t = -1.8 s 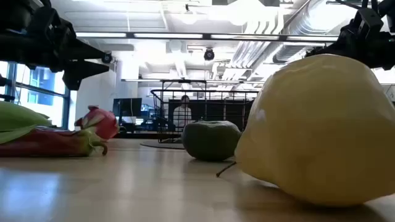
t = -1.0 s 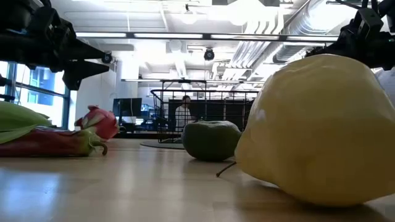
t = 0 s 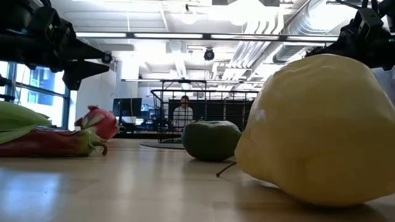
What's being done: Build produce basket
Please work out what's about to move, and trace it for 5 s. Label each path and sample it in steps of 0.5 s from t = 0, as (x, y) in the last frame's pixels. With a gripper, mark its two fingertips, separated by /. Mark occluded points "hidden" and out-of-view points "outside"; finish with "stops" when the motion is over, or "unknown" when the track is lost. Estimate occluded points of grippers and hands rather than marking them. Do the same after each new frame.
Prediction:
robot's right gripper: (306, 62)/(304, 72) (305, 62)/(304, 72) (305, 62)/(304, 72) (306, 61)/(304, 72) (306, 60)/(304, 75) (305, 61)/(306, 84) (303, 65)/(316, 85) (307, 87)/(332, 100) (304, 106)/(335, 114) (301, 124)/(336, 128) (302, 130)/(325, 133)

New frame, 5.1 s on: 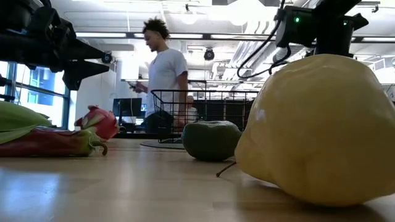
orange round fruit: hidden (289, 78) (259, 35) (248, 58) (238, 80) (228, 103) (223, 112) (219, 120) (215, 128) stops
robot's right gripper: (300, 126)/(323, 130) (272, 71)/(292, 84) (247, 28)/(262, 42) (231, 44)/(243, 50) (221, 79)/(233, 82) (219, 99)/(233, 102) (219, 103)/(236, 106) (216, 97)/(237, 101) (206, 52)/(222, 64) (204, 15)/(220, 33) outside/(218, 21)

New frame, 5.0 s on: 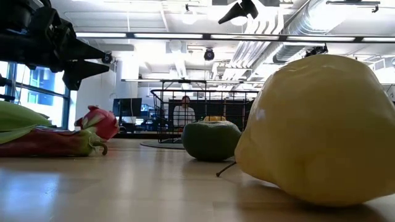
robot's left gripper: (109, 68)/(106, 57) (108, 70)/(106, 55) (108, 39)/(102, 19) (100, 5)/outside outside outside outside outside outside outside outside
robot's right gripper: outside/(218, 21) outside/(216, 14) outside/(215, 8) outside/(218, 11) outside/(227, 21) (216, 3)/(237, 29) (219, 5)/(239, 30) (220, 5)/(239, 30) (221, 7)/(240, 30) (222, 9)/(241, 32) (223, 9)/(241, 32)

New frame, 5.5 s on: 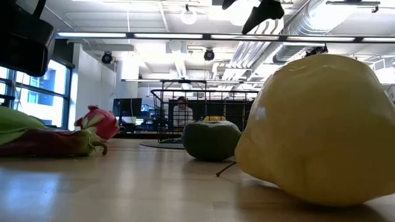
pink dragon fruit: (2, 125) (2, 101) (31, 52) (85, 24) (139, 34) (155, 43) (169, 55) (177, 79) (180, 94) (181, 105) (182, 112)
robot's left gripper: outside outside (63, 32)/(62, 28) (160, 26)/(161, 24) (178, 24)/(178, 23) (179, 25)/(180, 23) (179, 45)/(180, 45) (187, 65)/(188, 64) (190, 81)/(191, 80) (189, 87)/(190, 87) (186, 88)/(193, 86)
robot's right gripper: (224, 11)/(242, 33) (224, 11)/(243, 33) (224, 11)/(243, 33) (223, 10)/(243, 33) (222, 12)/(244, 34) (224, 19)/(248, 32) (227, 29)/(251, 37) (232, 37)/(254, 42) (233, 40)/(255, 44) stops

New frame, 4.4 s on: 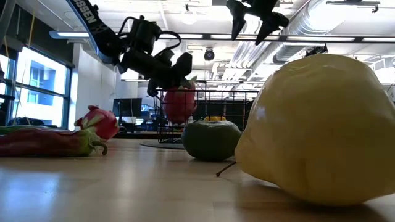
pink dragon fruit: (180, 103) (182, 111) (183, 117) stops
robot's left gripper: (190, 87)/(191, 86) (187, 88)/(192, 86) (185, 90)/(192, 87) (180, 69)/(187, 66) (169, 48)/(176, 44) (164, 40)/(168, 36) (165, 38)/(168, 34) (165, 39)/(167, 35) (166, 37)/(169, 28) (165, 24)/(168, 10) (157, 24)/(159, 8)
robot's right gripper: (233, 40)/(255, 45) (231, 40)/(253, 46) (231, 41)/(252, 46) (228, 39)/(249, 48) (224, 30)/(245, 48) (233, 18)/(264, 40) outside/(310, 20) outside/(379, 9) outside outside/(379, 8) outside/(359, 5)

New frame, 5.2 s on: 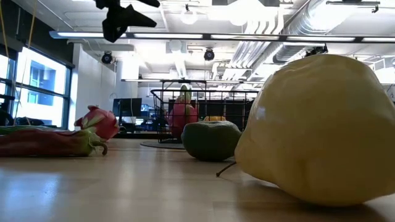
yellow starfruit: hidden hidden hidden hidden hidden hidden (381, 52) (276, 36) (222, 52) (219, 76) (223, 101)
robot's left gripper: (156, 24)/(159, 7) (156, 25)/(158, 9) (156, 24)/(158, 8) (156, 24)/(158, 8) (156, 24)/(158, 8) (155, 20)/(157, 7) (151, 18)/(153, 9) (150, 24)/(153, 18) (146, 33)/(151, 28) (142, 39)/(148, 34) (140, 42)/(146, 37)
robot's right gripper: outside/(351, 1) outside/(369, 51) outside outside outside outside outside/(382, 64) (243, 28)/(254, 40) (209, 50)/(218, 54) (214, 73)/(219, 76) (217, 99)/(222, 102)

